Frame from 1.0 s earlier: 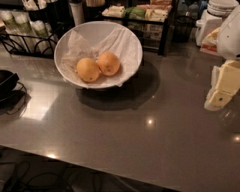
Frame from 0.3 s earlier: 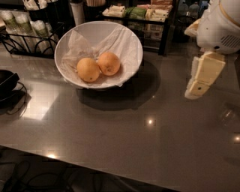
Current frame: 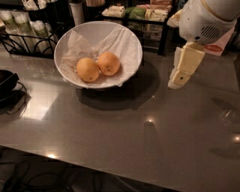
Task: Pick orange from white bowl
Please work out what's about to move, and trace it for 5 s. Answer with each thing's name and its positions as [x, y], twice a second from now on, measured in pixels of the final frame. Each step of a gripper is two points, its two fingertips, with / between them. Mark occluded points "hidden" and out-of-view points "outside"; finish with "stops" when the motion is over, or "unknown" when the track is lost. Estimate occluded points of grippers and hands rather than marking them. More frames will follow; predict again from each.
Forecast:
robot gripper with cream fingers: [172, 86]/[168, 23] [165, 85]/[162, 24] [147, 81]/[148, 27] [139, 75]/[141, 25] [131, 69]/[134, 23] [125, 70]/[128, 26] [120, 71]/[121, 29] [115, 71]/[115, 34] [111, 69]/[111, 40] [109, 69]/[108, 42] [108, 71]/[106, 45]

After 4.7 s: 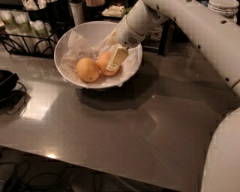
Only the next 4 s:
orange: [109, 64] [109, 64] [109, 63] [108, 63] [109, 63] [109, 62] [109, 61] [112, 57] [114, 52]
robot gripper with cream fingers: [108, 70]/[107, 42] [108, 72]/[106, 46] [107, 74]/[106, 49] [106, 77]/[105, 51] [106, 77]/[105, 52] [106, 76]/[106, 51] [106, 75]/[106, 51] [109, 71]/[110, 44] [112, 68]/[113, 38]

